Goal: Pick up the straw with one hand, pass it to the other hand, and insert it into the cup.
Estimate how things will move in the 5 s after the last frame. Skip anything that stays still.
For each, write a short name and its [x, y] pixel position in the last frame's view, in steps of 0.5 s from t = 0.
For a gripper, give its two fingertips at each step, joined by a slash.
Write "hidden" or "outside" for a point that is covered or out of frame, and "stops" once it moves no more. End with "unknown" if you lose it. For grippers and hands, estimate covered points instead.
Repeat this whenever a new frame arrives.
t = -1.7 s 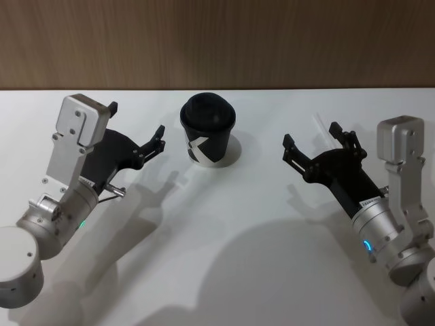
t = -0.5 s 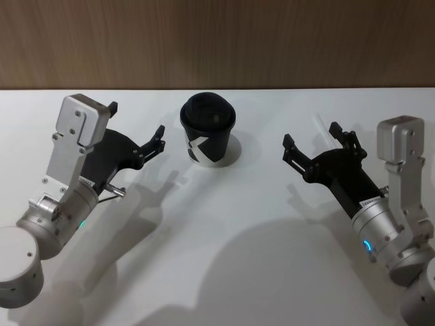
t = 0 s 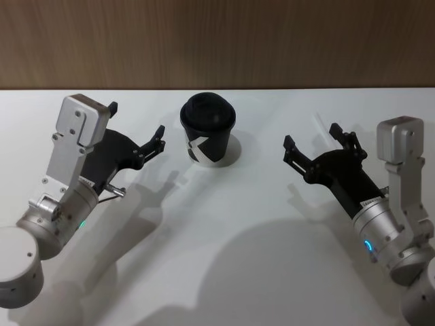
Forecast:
white straw: [334, 149] [334, 149] [334, 149] [334, 149] [334, 149] [334, 149] [334, 149] [334, 149] [334, 149] [335, 145] [335, 135]
robot's right gripper: [289, 139]/[334, 126] [299, 148]/[342, 135] [311, 153]/[353, 140] [318, 162]/[357, 148] [323, 167]/[362, 153] [325, 171]/[363, 157] [325, 175]/[363, 161] [325, 176]/[363, 161] [331, 173]/[355, 164] [341, 171]/[348, 168] [346, 169]/[347, 168]

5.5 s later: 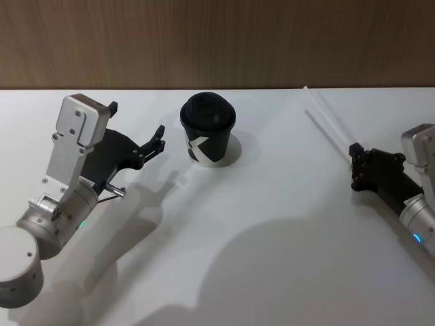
white straw: [335, 124] [332, 89] [313, 66] [289, 59] [277, 57] [273, 56] stops
robot's left gripper: [115, 104]/[161, 128] [115, 104]/[161, 128] [115, 104]/[161, 128] [117, 103]/[162, 126] [126, 86]/[171, 106] [147, 64]/[188, 82] [186, 50]/[225, 67] [206, 41]/[245, 54] [220, 38]/[260, 45] [234, 43]/[273, 46] [244, 44]/[277, 42]
robot's right gripper: [353, 147]/[355, 146] [355, 112]/[357, 111] [340, 91]/[342, 90] [319, 86]/[320, 84] [311, 84]/[312, 82] stops

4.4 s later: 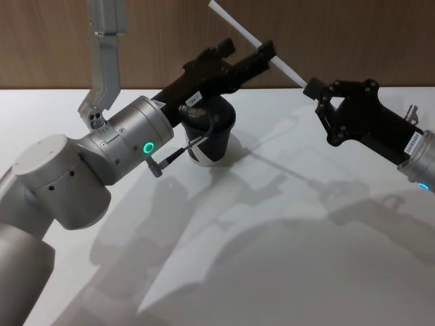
white straw: [272, 55] [272, 55] [272, 56] [268, 61] [262, 65] [257, 62] [245, 51] [231, 39] [222, 31] [220, 34] [219, 37]
robot's left gripper: [232, 43]/[271, 46] [242, 45]/[278, 43] [252, 43]/[272, 41] [258, 44]/[264, 44] [258, 45]/[260, 45] [255, 43]/[256, 43] [241, 29]/[243, 29] [230, 15]/[232, 16] [226, 14]/[228, 15] [223, 17]/[225, 19] [224, 20]/[226, 21]
robot's right gripper: [308, 83]/[309, 82] [308, 83]/[309, 82] [308, 83]/[309, 82] [308, 84]/[309, 82] [303, 86]/[310, 77] [294, 95]/[315, 65] [289, 104]/[322, 59] stops

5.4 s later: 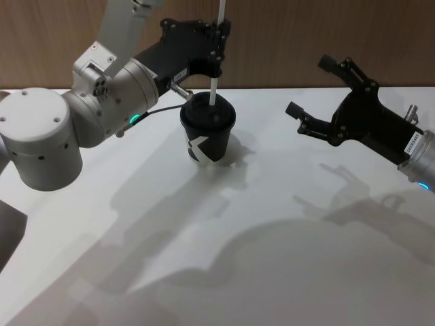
white straw: [218, 39] [219, 43] [220, 46] [221, 48] [222, 62] [222, 77] [223, 91] [220, 107] [219, 113] stops
robot's left gripper: [224, 23]/[226, 24] [224, 27]/[225, 28] [224, 31]/[226, 32] [226, 32]/[227, 33] [225, 36]/[227, 37] [226, 40]/[229, 42] [220, 35]/[241, 48] [205, 37]/[245, 62] [192, 54]/[234, 84] [192, 60]/[233, 94] [191, 61]/[232, 95]
robot's right gripper: [289, 104]/[322, 58] [289, 104]/[322, 58] [289, 104]/[322, 58] [289, 104]/[322, 58] [289, 104]/[322, 58] [289, 104]/[322, 58] [289, 104]/[322, 58] [290, 101]/[322, 56] [293, 69]/[330, 35] [284, 68]/[320, 45] [277, 73]/[313, 54]

